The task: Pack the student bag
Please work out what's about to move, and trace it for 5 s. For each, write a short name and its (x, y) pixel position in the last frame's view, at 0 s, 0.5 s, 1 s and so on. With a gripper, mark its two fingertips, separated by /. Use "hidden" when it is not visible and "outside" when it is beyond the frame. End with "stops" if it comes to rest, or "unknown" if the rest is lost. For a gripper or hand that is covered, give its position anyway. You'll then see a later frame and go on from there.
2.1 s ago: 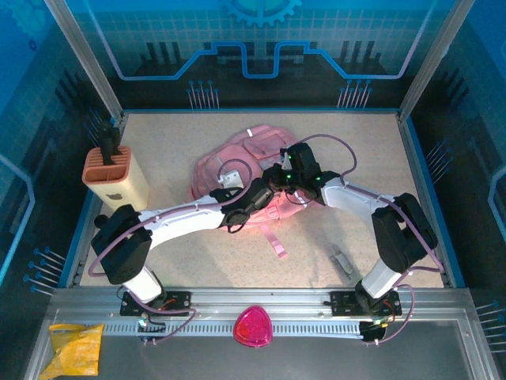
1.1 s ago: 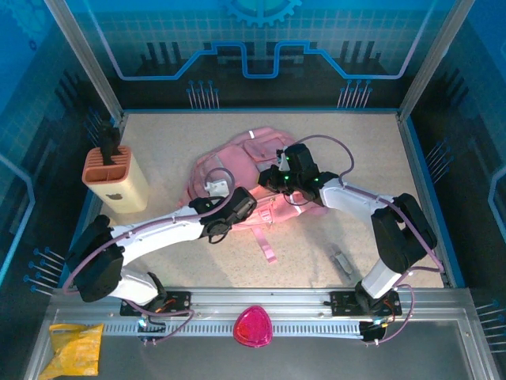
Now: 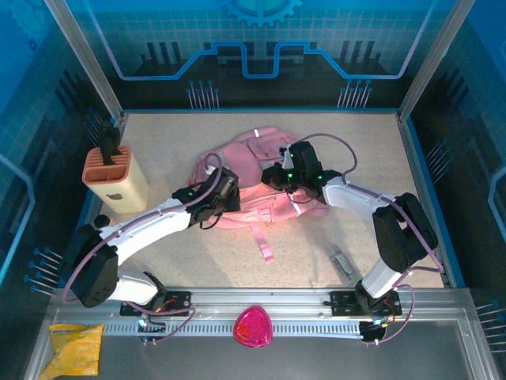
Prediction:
pink backpack: (255, 179) (265, 178) (271, 180) (274, 182) (278, 182) (283, 182) (285, 184) (287, 183) (285, 178) (279, 173) (277, 171)
robot's left gripper: (232, 198)/(232, 197) (245, 198)/(246, 198) (276, 207)/(276, 207) (282, 210)/(282, 210) (271, 206)/(271, 206) (272, 206)/(272, 207) (281, 212)/(282, 212) (276, 212)/(276, 212) (249, 195)/(249, 196) (246, 191)/(246, 191) (241, 198)/(259, 200)
robot's right gripper: (261, 178)/(262, 179) (276, 166)/(279, 168) (295, 174)/(303, 183) (289, 193)/(291, 196) (303, 188)/(304, 188) (305, 170)/(314, 177) (306, 182)/(317, 190) (311, 188)/(311, 188) (308, 182)/(308, 182) (303, 174)/(303, 175) (311, 187)/(330, 194)

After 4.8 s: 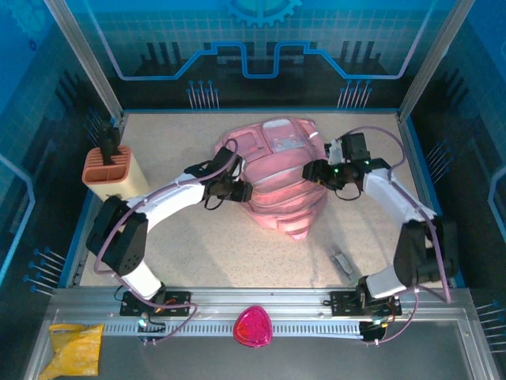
robot's left gripper: (236, 192)/(248, 194) (250, 215)/(276, 217) (257, 221)/(282, 222) (253, 223)/(278, 223) (251, 225)/(277, 225) (250, 226)/(276, 226) (244, 224)/(270, 222) (239, 223)/(265, 221) (238, 223)/(265, 221) stops
robot's right gripper: (303, 175)/(314, 180) (319, 220)/(344, 229) (326, 243)/(354, 253) (324, 253)/(354, 261) (327, 249)/(352, 253) (334, 242)/(356, 248) (326, 252)/(352, 254) (336, 243)/(360, 247) (326, 253)/(354, 257) (326, 251)/(343, 254) (339, 236)/(351, 240)

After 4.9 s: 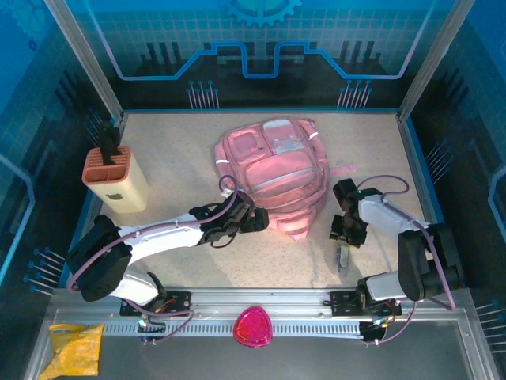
small clear plastic case: (342, 256) (342, 254) (341, 252) (339, 249) (336, 241) (331, 231) (327, 225) (322, 217) (313, 203) (304, 190) (298, 181)
robot's left gripper: (236, 221)/(262, 218) (237, 221)/(263, 218) (237, 221)/(263, 217) (236, 220)/(263, 217) (238, 200)/(265, 204) (254, 173)/(277, 191) (268, 173)/(284, 196) (273, 163)/(282, 174) (280, 165)/(281, 166) (282, 169)/(283, 169) (282, 171)/(283, 171)
robot's right gripper: (337, 239)/(349, 244) (333, 233)/(353, 241) (332, 243)/(348, 249) (333, 242)/(346, 247) (332, 232)/(345, 236) (325, 220)/(338, 223) (322, 214)/(335, 216) (319, 211)/(332, 213) (300, 183)/(313, 185) (292, 171)/(306, 178) (295, 185)/(305, 190)

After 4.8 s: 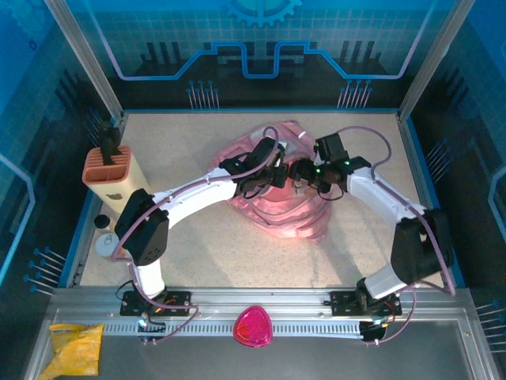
robot's left gripper: (281, 171)/(282, 171) (281, 171)/(282, 171) (278, 174)/(285, 175) (243, 187)/(257, 181) (258, 192)/(266, 188) (265, 198)/(271, 193) (268, 196)/(268, 196) (268, 193)/(269, 193) (266, 192)/(266, 192) (264, 192)/(264, 192) (261, 189)/(261, 189)
robot's right gripper: (292, 175)/(309, 183) (283, 182)/(288, 185) (288, 189)/(298, 193) (292, 205)/(305, 208) (287, 212)/(301, 213) (281, 215)/(292, 217) (279, 209)/(288, 213) (280, 206)/(286, 209) (288, 209)/(294, 211) (283, 210)/(292, 211) (288, 208)/(289, 208)

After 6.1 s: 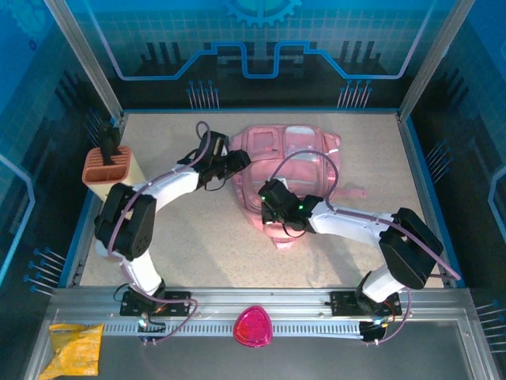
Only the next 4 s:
pink backpack: (286, 177) (285, 178) (280, 176) (275, 175) (275, 176) (273, 174) stops
robot's left gripper: (239, 167)/(249, 161) (253, 196)/(259, 191) (245, 184)/(245, 184) (224, 180)/(233, 171) (250, 192)/(255, 186) (247, 184)/(247, 184) (235, 185)/(245, 179) (166, 176)/(194, 167) (154, 178)/(183, 177)
robot's right gripper: (270, 208)/(271, 207) (269, 209)/(270, 209) (288, 207)/(288, 207) (274, 206)/(274, 206) (274, 207)/(274, 207) (288, 197)/(289, 197) (288, 184)/(304, 183) (338, 178)/(366, 184) (342, 176)/(369, 179)

